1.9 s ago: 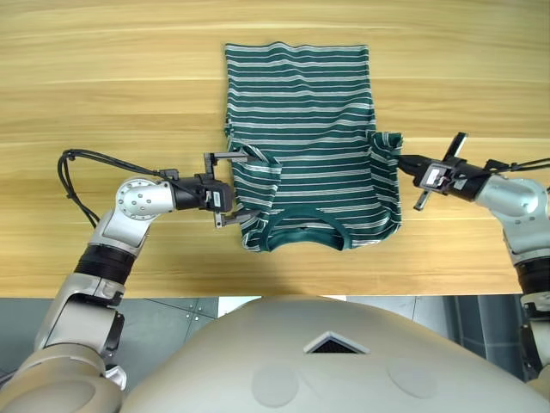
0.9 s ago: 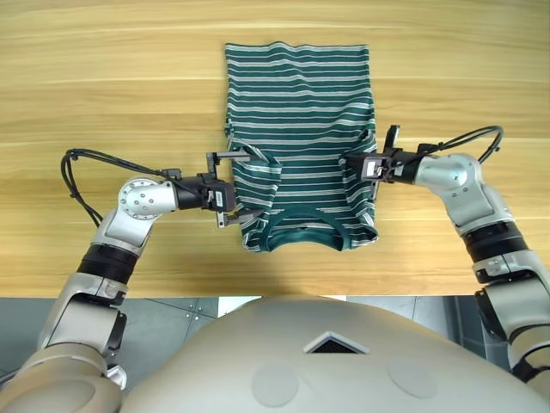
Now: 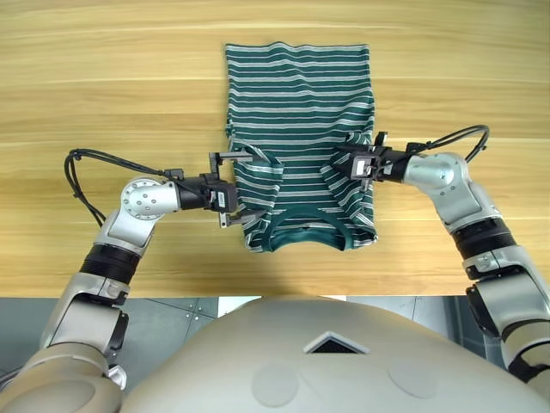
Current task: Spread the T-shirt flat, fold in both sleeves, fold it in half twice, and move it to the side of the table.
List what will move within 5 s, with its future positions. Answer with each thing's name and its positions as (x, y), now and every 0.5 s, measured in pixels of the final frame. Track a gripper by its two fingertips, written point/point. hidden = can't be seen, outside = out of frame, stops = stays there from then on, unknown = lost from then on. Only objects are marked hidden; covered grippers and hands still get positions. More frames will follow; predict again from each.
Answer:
green striped T-shirt: (301, 145) (301, 146) (301, 147) (301, 148) (301, 148) (301, 147) (302, 149) (305, 166) (299, 172) (301, 145) (303, 120)
left gripper: (266, 159)/(266, 211) (242, 175)/(238, 224) (235, 194)/(226, 242) (249, 214)/(239, 254) (254, 225)/(247, 250) (249, 234)/(247, 245) (245, 234)/(243, 240) (241, 238)/(238, 245) (245, 227)/(243, 235) (253, 120)/(253, 129) (246, 52)/(249, 59)
right gripper: (333, 148)/(331, 165) (375, 171)/(365, 208) (393, 190)/(381, 239) (373, 211)/(368, 249) (359, 229)/(358, 247) (353, 232)/(354, 239) (353, 237)/(354, 243) (361, 251)/(362, 257) (359, 243)/(360, 249) (361, 127)/(360, 134) (375, 71)/(372, 77)

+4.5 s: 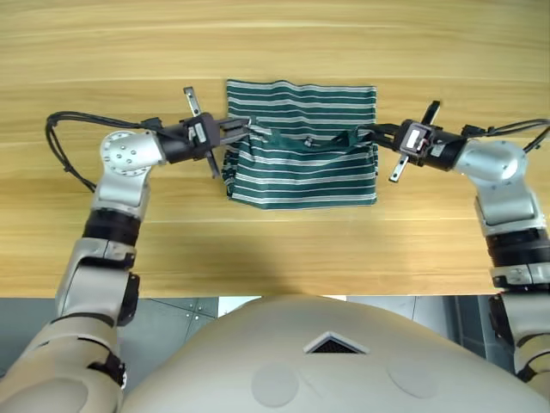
green striped T-shirt: (301, 145) (303, 120) (302, 126) (302, 124) (302, 125) (304, 137) (303, 165) (304, 165) (304, 163) (304, 163) (301, 169)
left gripper: (253, 120)/(253, 129) (246, 52)/(249, 59) (247, 83)/(249, 89) (229, 77)/(243, 85) (199, 28)/(234, 34) (213, 43)/(246, 57) (225, 55)/(251, 77) (244, 72)/(264, 102) (235, 67)/(262, 93) (217, 60)/(244, 86) (190, 21)/(221, 49)
right gripper: (361, 127)/(360, 134) (375, 71)/(372, 77) (352, 88)/(350, 93) (372, 78)/(358, 82) (402, 42)/(366, 58) (368, 108)/(345, 158) (327, 114)/(311, 176) (311, 44)/(282, 104) (325, 65)/(297, 111) (375, 62)/(334, 99) (389, 88)/(355, 133)

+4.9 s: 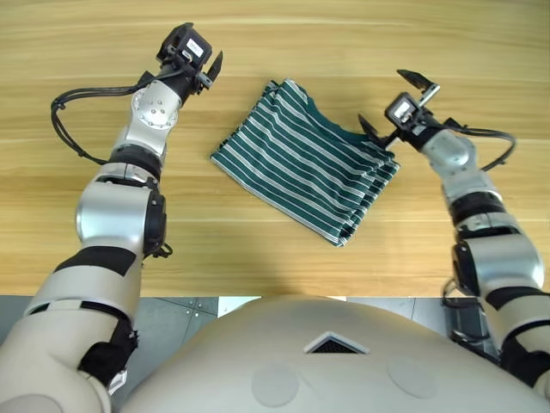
green striped T-shirt: (304, 163) (287, 194) (280, 202) (280, 203) (287, 184) (289, 181) (290, 178) stops
left gripper: (191, 23)/(222, 51) (188, 12)/(219, 40) (250, 57)/(266, 96) (259, 195)/(250, 231) (255, 166)/(252, 198) (243, 179)/(239, 210) (231, 191)/(225, 222) (224, 204)/(218, 235) (240, 212)/(232, 248) (249, 208)/(239, 250) (249, 226)/(241, 250)
right gripper: (396, 71)/(358, 114) (361, 156)/(343, 205) (386, 127)/(358, 181) (325, 194)/(319, 247) (332, 187)/(327, 237) (346, 188)/(342, 238) (360, 190)/(357, 240) (366, 195)/(365, 245) (343, 208)/(344, 258) (336, 205)/(335, 252) (341, 216)/(336, 245)

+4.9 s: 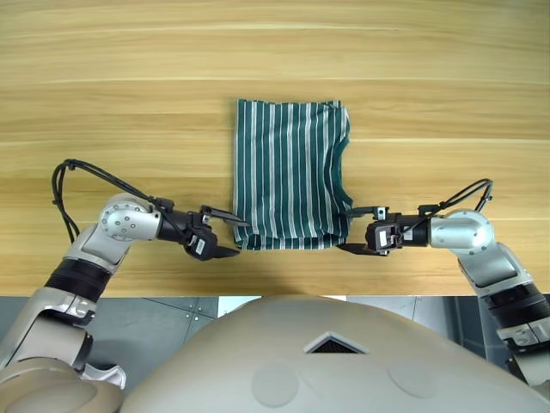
green striped T-shirt: (291, 176) (291, 175) (291, 177) (291, 177) (290, 175) (288, 169) (288, 150) (292, 139) stops
left gripper: (250, 225)/(241, 252) (246, 230)/(242, 242) (245, 234)/(243, 240) (244, 215)/(242, 221) (240, 182)/(239, 188) (238, 147)/(239, 154) (236, 111)/(242, 117) (215, 92)/(234, 105) (236, 119)/(246, 130) (256, 145)/(258, 155) (265, 159)/(265, 163)
right gripper: (341, 213)/(336, 246) (339, 225)/(337, 239) (342, 230)/(341, 237) (343, 208)/(342, 215) (341, 171)/(340, 177) (338, 139)/(337, 145) (342, 120)/(338, 127) (366, 85)/(350, 96) (317, 102)/(309, 110) (268, 119)/(268, 124) (272, 124)/(272, 129)

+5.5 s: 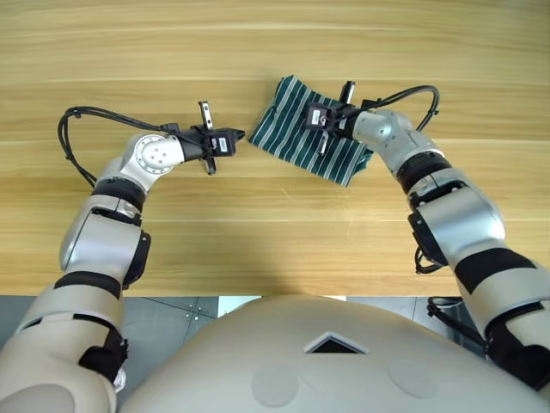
green striped T-shirt: (312, 132) (322, 144) (328, 175) (327, 181) (325, 180) (323, 179) (319, 178) (310, 175) (307, 173) (309, 174) (319, 163)
left gripper: (244, 132)/(244, 136) (251, 143)/(251, 146) (274, 161)/(273, 166) (287, 141)/(285, 146) (286, 71)/(285, 76) (284, 175)/(283, 179) (289, 157)/(288, 162) (262, 104)/(263, 108) (247, 105)/(249, 109) (254, 157)/(254, 162) (264, 152)/(264, 156)
right gripper: (303, 112)/(302, 116) (317, 126)/(315, 129) (315, 162)/(315, 166) (312, 168)/(312, 173) (311, 167)/(311, 171) (310, 166)/(310, 170) (309, 165)/(309, 169) (308, 165)/(308, 169) (305, 151)/(305, 156) (302, 128)/(301, 132) (294, 127)/(294, 132)

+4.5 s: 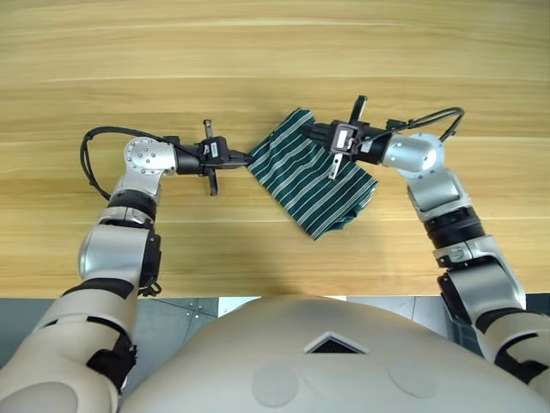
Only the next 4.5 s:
green striped T-shirt: (309, 174) (319, 163) (320, 157) (317, 156) (342, 138) (454, 150) (467, 155) stops
left gripper: (254, 157)/(254, 162) (264, 152)/(264, 156) (270, 137)/(270, 141) (272, 83)/(272, 86) (263, 42)/(265, 46) (247, 65)/(249, 70) (229, 61)/(232, 64) (199, 39)/(204, 40) (189, 64)/(193, 65) (192, 70)/(197, 71)
right gripper: (302, 128)/(301, 132) (294, 127)/(294, 132) (302, 119)/(301, 124) (297, 123)/(296, 127) (338, 119)/(336, 123) (452, 131)/(449, 135) (480, 72)/(477, 76) (356, 22)/(352, 24) (352, 47)/(347, 49) (357, 58)/(352, 59)

